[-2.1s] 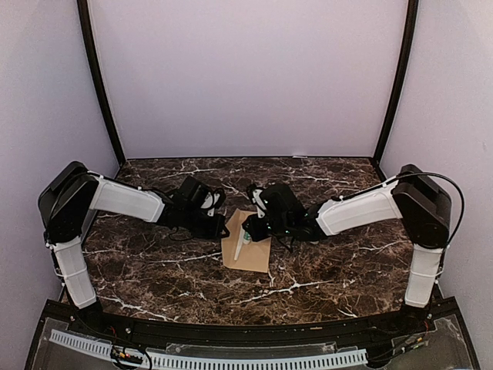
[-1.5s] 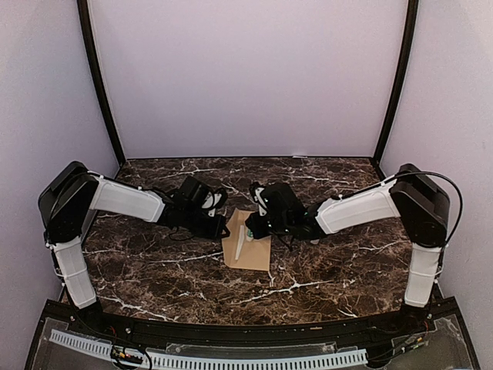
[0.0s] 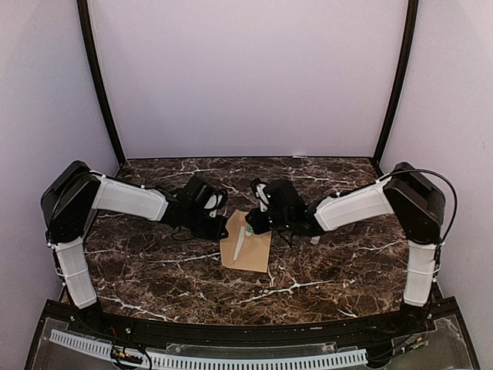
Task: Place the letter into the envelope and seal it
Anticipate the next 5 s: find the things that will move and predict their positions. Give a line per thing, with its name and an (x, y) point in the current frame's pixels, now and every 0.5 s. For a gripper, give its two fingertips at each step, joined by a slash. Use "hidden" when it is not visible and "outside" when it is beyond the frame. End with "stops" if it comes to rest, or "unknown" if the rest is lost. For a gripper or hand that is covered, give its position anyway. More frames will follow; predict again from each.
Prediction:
green and white glue stick: (250, 227) (249, 230) (248, 234) (248, 237) (249, 233) (252, 229) (254, 227) (253, 227) (253, 229) (251, 233) (248, 238)
robot's right gripper: (246, 220)/(252, 218) (245, 223)/(251, 222) (243, 227)/(249, 225) (243, 232)/(249, 230) (242, 233)/(248, 231) (250, 219)/(255, 217) (251, 220)/(257, 219) (250, 220)/(255, 218) (250, 221)/(255, 220) (248, 225)/(253, 224) (244, 231)/(249, 230)

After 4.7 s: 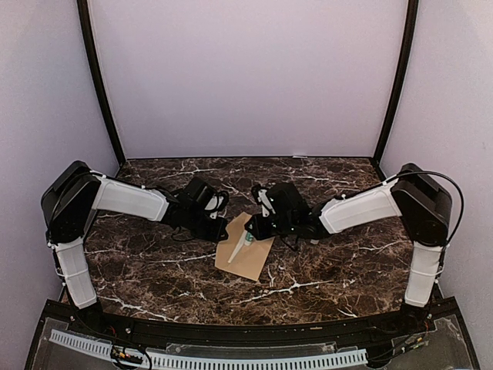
green and white glue stick: (250, 236) (247, 240) (251, 229) (258, 212) (260, 223) (256, 220) (254, 219) (254, 222) (255, 224) (254, 226) (253, 230)
robot's right gripper: (246, 228)/(251, 227) (242, 233)/(248, 232) (243, 232)/(249, 230) (260, 201)/(266, 200) (258, 215)/(263, 214) (253, 210)/(259, 210) (252, 208)/(257, 207) (252, 210)/(257, 209) (253, 216)/(258, 215) (253, 218)/(258, 217) (249, 222)/(254, 221)

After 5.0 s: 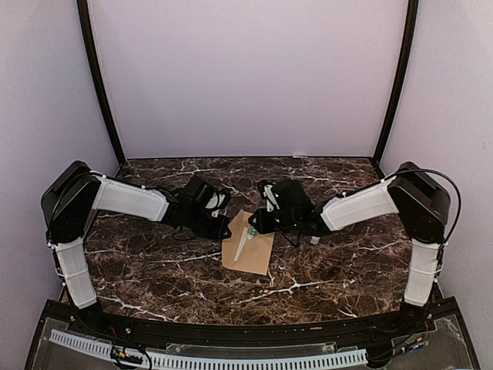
green and white glue stick: (253, 230) (253, 234) (251, 239) (250, 237) (259, 220) (258, 220) (255, 221) (254, 222) (256, 224) (255, 228) (253, 233)
robot's right gripper: (249, 222)/(255, 221) (250, 229)/(256, 228) (248, 232)/(253, 231) (247, 235)/(252, 233) (255, 200)/(261, 200) (253, 210)/(259, 209) (253, 213)/(258, 212) (251, 214)/(257, 213) (252, 217)/(258, 216) (252, 220)/(257, 219) (249, 226)/(254, 225)

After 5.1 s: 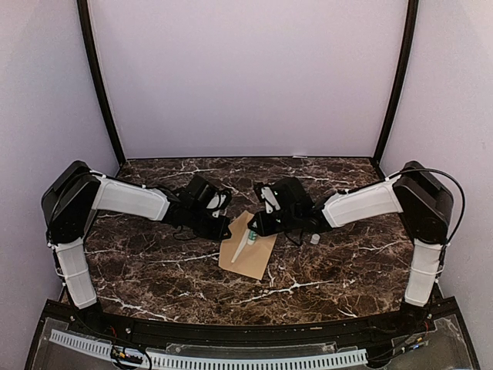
green and white glue stick: (253, 234) (251, 238) (248, 212) (259, 205) (262, 201) (266, 200) (271, 203) (276, 204) stops
robot's left gripper: (229, 235)/(229, 235) (229, 235)/(229, 235) (228, 234)/(229, 234) (213, 234)/(224, 235) (201, 207)/(220, 207) (199, 220)/(210, 219) (205, 231)/(213, 231) (208, 230)/(216, 229) (213, 231)/(220, 230) (219, 234)/(226, 233) (222, 235)/(230, 235)
robot's right gripper: (249, 226)/(254, 225) (247, 230)/(252, 229) (245, 204)/(250, 204) (258, 196)/(263, 196) (261, 193)/(267, 193) (264, 190)/(269, 190) (268, 194)/(274, 194) (276, 194)/(281, 195) stops

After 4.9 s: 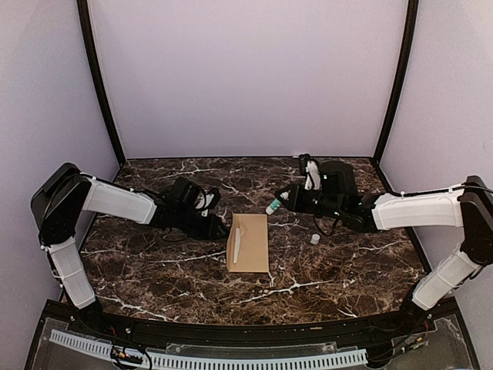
brown envelope: (249, 243) (252, 244) (256, 244) (257, 244) stops
robot's left gripper: (221, 235)/(229, 235) (229, 235)/(233, 235) (234, 236)/(237, 236) (237, 237)/(240, 237) (239, 238)/(242, 238) (245, 235)/(248, 234) (246, 238)/(249, 238) (245, 239)/(248, 239) (246, 237)/(250, 237) (252, 239)/(255, 239) (251, 241)/(254, 241)

